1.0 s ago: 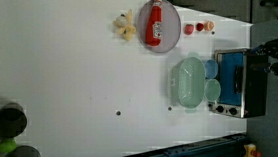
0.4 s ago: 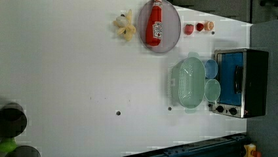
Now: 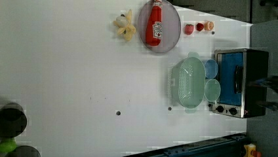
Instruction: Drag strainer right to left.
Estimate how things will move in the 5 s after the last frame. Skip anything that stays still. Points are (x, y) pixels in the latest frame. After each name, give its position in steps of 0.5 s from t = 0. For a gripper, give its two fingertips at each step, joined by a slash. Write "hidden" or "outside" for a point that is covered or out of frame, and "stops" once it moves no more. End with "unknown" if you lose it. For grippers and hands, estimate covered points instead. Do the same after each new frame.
green oval strainer: (188, 82) (188, 82) (188, 82) (188, 82) (182, 81) (170, 82) (158, 84) (150, 82) (140, 77) (120, 81) (102, 88)
black robot gripper: (249, 83)/(256, 103) (198, 88)/(206, 105) (188, 74)/(192, 93) (182, 76)/(183, 95) (173, 76)/(174, 95) (160, 77)/(162, 97) (146, 79)/(148, 100) (134, 76)/(137, 97) (126, 71)/(128, 92) (102, 73)/(104, 95) (81, 78)/(84, 101)

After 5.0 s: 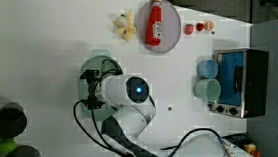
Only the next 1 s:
black robot gripper: (80, 78)/(82, 101) (113, 72)/(120, 97) (143, 67)/(155, 92)

